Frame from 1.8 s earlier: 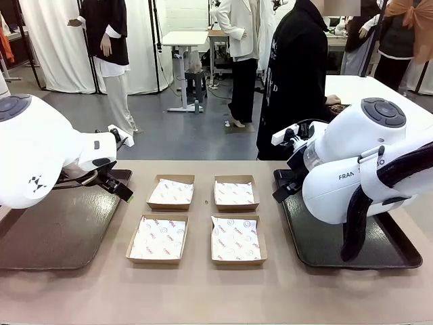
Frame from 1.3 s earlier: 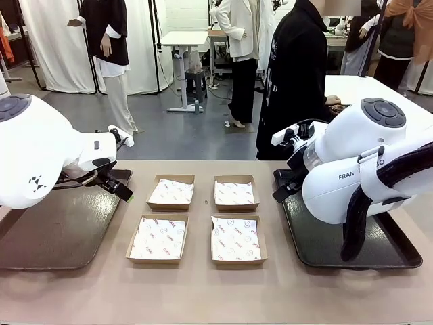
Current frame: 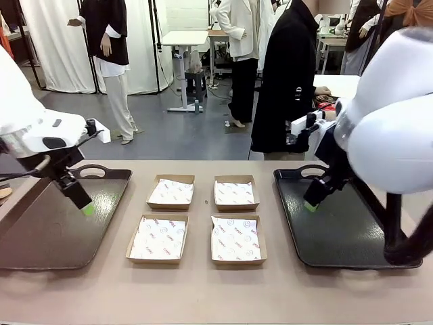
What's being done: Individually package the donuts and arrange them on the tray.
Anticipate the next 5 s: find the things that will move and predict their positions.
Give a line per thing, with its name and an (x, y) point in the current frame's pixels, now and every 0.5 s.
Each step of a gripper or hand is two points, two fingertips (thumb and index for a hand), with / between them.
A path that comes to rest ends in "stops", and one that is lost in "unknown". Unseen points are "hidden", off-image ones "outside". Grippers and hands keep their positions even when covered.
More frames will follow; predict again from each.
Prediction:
red glazed donut: (329, 108) (306, 108) (282, 109) (259, 110) (227, 111) (206, 110) (199, 119) (190, 124) (181, 128) stops
yellow glazed donut: hidden hidden hidden (275, 121) (231, 123) (196, 121) (185, 132) (180, 139) (175, 145) (173, 148) (176, 145)
chocolate donut: (325, 101) (310, 103) (295, 106) (280, 108) (250, 112) (231, 114) (226, 125) (219, 129) (212, 131) stops
dark donut with colorful sprinkles: hidden hidden hidden (297, 118) (258, 123) (223, 125) (216, 138) (213, 144) (211, 148) (209, 149) (212, 146)
small black serving tray: (338, 111) (319, 114) (299, 116) (279, 119) (244, 123) (213, 125) (204, 136) (198, 141) (194, 145) (192, 146) (195, 143)
hand on the left: outside outside outside (244, 117)/(242, 122) (202, 115)/(201, 120) (177, 112)/(173, 113) (167, 120)/(163, 122) (157, 127)/(153, 130) (147, 134)/(143, 138) stops
hand on the right: (329, 93)/(332, 95) (322, 99)/(325, 101) (314, 105)/(318, 107) (306, 112)/(311, 113) (279, 118)/(285, 121) (256, 125)/(260, 129) (253, 138)/(258, 140) (249, 142)/(253, 143) (244, 142)/(249, 143) (242, 142)/(247, 143) (244, 140)/(248, 140)
robot's left gripper: (90, 213)/(73, 193) (84, 214)/(67, 193) (89, 203)/(72, 191) (34, 141)/(36, 163) outside outside stops
robot's right gripper: (337, 189)/(311, 207) (348, 186)/(321, 206) (338, 190)/(315, 193) (369, 179)/(362, 154) (408, 205)/(406, 177) (425, 209)/(423, 180) (427, 210)/(425, 181) (427, 210)/(425, 181) (427, 210)/(425, 181) (421, 205)/(415, 178) (396, 171)/(367, 150)

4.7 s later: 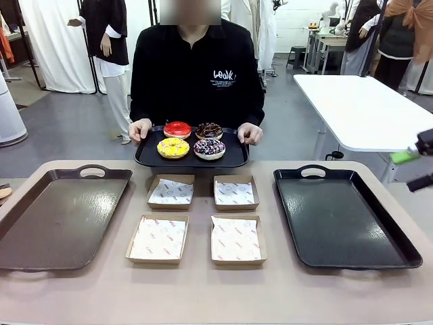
paper-lined cardboard box: (238, 239) (238, 239) (238, 239) (238, 239) (238, 239) (238, 239) (238, 239) (238, 239) (238, 238) (235, 232) (232, 226)
red glazed donut: (177, 130) (181, 127) (190, 123) (197, 119) (194, 117) (192, 118) stops
yellow glazed donut: (173, 148) (178, 143) (186, 139) (193, 134) (192, 132) (190, 133) (190, 133) (189, 133) stops
chocolate donut: (209, 131) (212, 128) (220, 125) (226, 122) (224, 120) (221, 121) stops
dark donut with colorful sprinkles: (209, 149) (214, 144) (221, 140) (226, 136) (225, 133) (223, 134) (224, 134) (222, 133) stops
small black serving tray: (192, 146) (197, 142) (204, 138) (211, 134) (209, 132) (207, 133) (207, 133) (206, 133) stops
hand on the left: (143, 137)/(139, 141) (147, 133)/(143, 137) (159, 132)/(153, 135) (167, 128)/(161, 130) (165, 126)/(159, 129) (162, 127)/(156, 131) (162, 128)/(156, 131) (160, 127)/(154, 131) stops
hand on the right: (242, 142)/(246, 143) (246, 138)/(250, 139) (251, 135)/(257, 136) (253, 131)/(260, 134) (251, 128)/(258, 132) (250, 127)/(257, 131) (250, 130)/(257, 133) (250, 132)/(256, 134) (249, 131)/(255, 133) (248, 127)/(254, 131) (247, 123)/(252, 128)
robot's right gripper: (411, 190)/(397, 164) (379, 173)/(343, 157) (325, 193)/(286, 188) (302, 219)/(267, 216) (294, 231)/(260, 228) (296, 228)/(262, 225) (292, 233)/(256, 231) (279, 237)/(247, 235) (272, 237)/(251, 236) (261, 236)/(259, 235) (257, 230)/(256, 230)

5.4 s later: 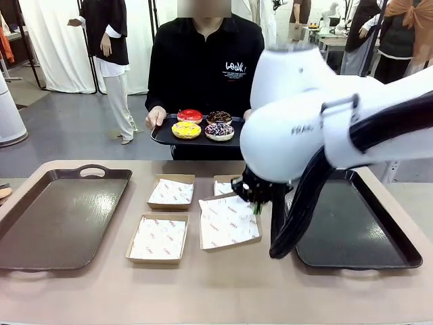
paper-lined cardboard box: (230, 221) (233, 178) (235, 152) (234, 148) (234, 148) (235, 148) (235, 149) (235, 150) (235, 150) (258, 142) (306, 157)
red glazed donut: (189, 117) (189, 116) (190, 116) (191, 118) (203, 123) (214, 128) (230, 145) (231, 148) (231, 148) (254, 142) (300, 157)
yellow glazed donut: (186, 130) (186, 130) (187, 130) (190, 133) (190, 135) (189, 137) (191, 137) (189, 137) (181, 136) stops
chocolate donut: (219, 119) (219, 118) (219, 118) (221, 118) (220, 120) (220, 121) (221, 121) (219, 121) (213, 123) stops
small black serving tray: (203, 131) (203, 130) (203, 130) (206, 133) (206, 134) (205, 135) (206, 136) (205, 135) (198, 136) stops
hand on the left: (159, 125)/(153, 127) (160, 124)/(153, 126) (172, 117)/(166, 122) (199, 103)/(196, 112) (213, 109)/(211, 117) (228, 114)/(225, 123) (246, 134)/(244, 144) (205, 100)/(196, 108) (154, 129)/(148, 133) (151, 130)/(145, 133) (150, 128)/(145, 132)
hand on the right: (246, 121)/(251, 127) (246, 121)/(252, 127) (247, 122)/(252, 127) outside outside outside outside outside (242, 128)/(247, 131) stops
robot's left gripper: outside outside outside outside outside outside outside outside outside outside (25, 146)/(8, 169)
robot's right gripper: (258, 212)/(257, 212) (264, 160)/(264, 160) (261, 142)/(261, 142) (259, 141)/(259, 141) (259, 141)/(259, 141) (259, 141)/(259, 141) (259, 141)/(259, 141) (259, 141)/(259, 141) (259, 141)/(259, 141) (267, 135)/(266, 135) (337, 144)/(337, 144)

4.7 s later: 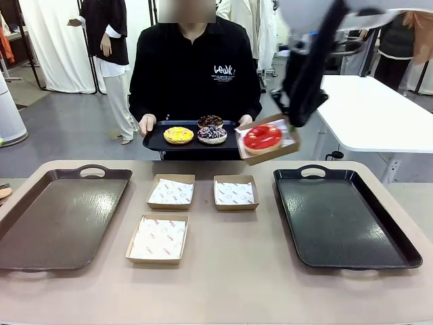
paper-lined cardboard box: (268, 139) (332, 170) (330, 177) (328, 185) (327, 190) (327, 190) (327, 190) (327, 199) (326, 213) (326, 223) (326, 226)
red glazed donut: (263, 139) (325, 170) (323, 178) (321, 186) (319, 191) (319, 191) (319, 191) (320, 201) (320, 214) (320, 224) (320, 227)
yellow glazed donut: (179, 135) (179, 133) (185, 131) (191, 130) (195, 129) stops
chocolate donut: (210, 123) (212, 122) (217, 121) (223, 119) (226, 118) stops
dark donut with colorful sprinkles: (212, 135) (214, 133) (219, 132) (225, 131) (228, 130) stops
small black serving tray: (195, 135) (197, 133) (203, 132) (208, 131) (212, 130) stops
hand on the left: (150, 130)/(144, 133) (151, 127)/(145, 131) (157, 125)/(151, 130) (162, 124)/(157, 128) (166, 123)/(161, 127) stops
hand on the right: (239, 125)/(245, 129) (241, 130)/(248, 133) (247, 128)/(253, 132) (253, 127)/(259, 131) (256, 126)/(262, 130) stops
robot's left gripper: outside (53, 152)/(27, 168) (109, 174)/(74, 176) (123, 193)/(89, 192) (140, 211)/(105, 209) (142, 214)/(108, 212) (141, 214)/(107, 211) (148, 226)/(115, 222) (153, 238)/(121, 234) (155, 241)/(123, 238) (157, 245)/(125, 241)
robot's right gripper: (290, 131)/(290, 131) (358, 160)/(357, 160) (360, 183)/(360, 183) (349, 182)/(349, 182) (349, 181)/(349, 181) (349, 181)/(349, 181) (349, 181)/(349, 181) (350, 189)/(350, 189) (349, 206)/(348, 206) (348, 216)/(348, 216) (349, 219)/(348, 219)

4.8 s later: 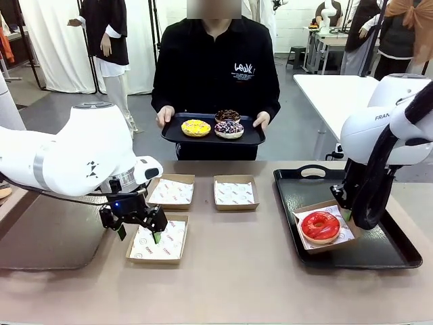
paper-lined cardboard box: (158, 239) (158, 239) (158, 239) (158, 239) (160, 222) (162, 200) (165, 177) (172, 150) (173, 151) stops
yellow glazed donut: (196, 128) (196, 127) (196, 127) (196, 127) (195, 127) (195, 128) (195, 129) (195, 127) (196, 121) (192, 126) (181, 147)
hand on the left: (168, 121)/(162, 125) (168, 120)/(162, 125) (168, 120)/(162, 125) (167, 120)/(162, 125) (168, 120)/(162, 125) (169, 120)/(162, 125) (174, 118)/(167, 124) (196, 110)/(187, 116) (204, 112)/(196, 118) (207, 121)/(200, 128) (199, 145)/(192, 155)
robot's left gripper: (157, 243)/(125, 239) (155, 242)/(122, 238) (143, 239)/(135, 238) (141, 240)/(139, 240) (142, 238)/(141, 238) (141, 229)/(140, 229) (141, 170)/(140, 170) (149, 146)/(149, 146) (153, 148)/(152, 148) stops
robot's right gripper: (349, 219)/(348, 219) (348, 219)/(348, 219) (356, 218)/(342, 217) (360, 219)/(339, 217) (370, 210)/(336, 205) (375, 196)/(351, 182) (424, 191)/(414, 162) outside outside stops

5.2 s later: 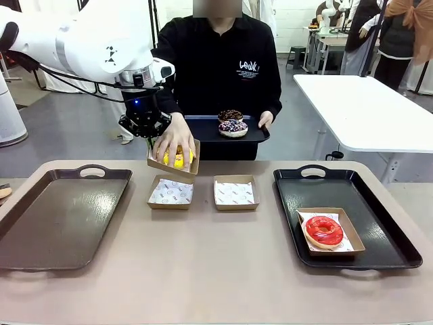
paper-lined cardboard box: (173, 154) (174, 153) (174, 153) (157, 158) (128, 165) (94, 196) (70, 216) (61, 219) (61, 219) (56, 219) (48, 220)
yellow glazed donut: (177, 156) (178, 155) (178, 155) (162, 161) (135, 170) (102, 200) (78, 220) (71, 223) (70, 223) (65, 223) (57, 224)
chocolate donut: (230, 118) (237, 117) (232, 118) (223, 120) (219, 121) (224, 118) (229, 115) stops
dark donut with colorful sprinkles: (233, 129) (238, 128) (235, 128) (227, 130) (224, 131) (228, 128) (233, 126) stops
small black serving tray: (217, 129) (222, 128) (219, 129) (211, 131) (208, 132) (213, 129) (217, 126) stops
hand on the left: (195, 156)/(187, 167) (191, 126)/(184, 129) (167, 118)/(160, 125) (168, 120)/(159, 126) (161, 124)/(155, 129) (165, 123)/(160, 128) (171, 119)/(166, 123) stops
hand on the right: (260, 127)/(267, 129) (265, 126)/(272, 128) (261, 127)/(268, 129) (252, 128)/(260, 130) (249, 129)/(256, 131) (254, 126)/(260, 129) (259, 124)/(265, 126) (258, 123)/(265, 125) (260, 123)/(266, 125) outside outside
robot's left gripper: (152, 148)/(152, 148) (152, 148)/(152, 148) (152, 148)/(152, 148) (153, 148)/(152, 147) (118, 150)/(118, 150) (75, 187)/(74, 187) (44, 213)/(43, 213) (39, 213)/(38, 213) (38, 212)/(38, 212) (32, 212)/(31, 212) (25, 211)/(25, 212)
robot's right gripper: outside outside outside outside (397, 142)/(382, 111) (329, 154)/(302, 135) (300, 173)/(272, 160) (299, 176)/(272, 162) (300, 176)/(272, 162) (294, 170)/(264, 164) (274, 162)/(245, 159)

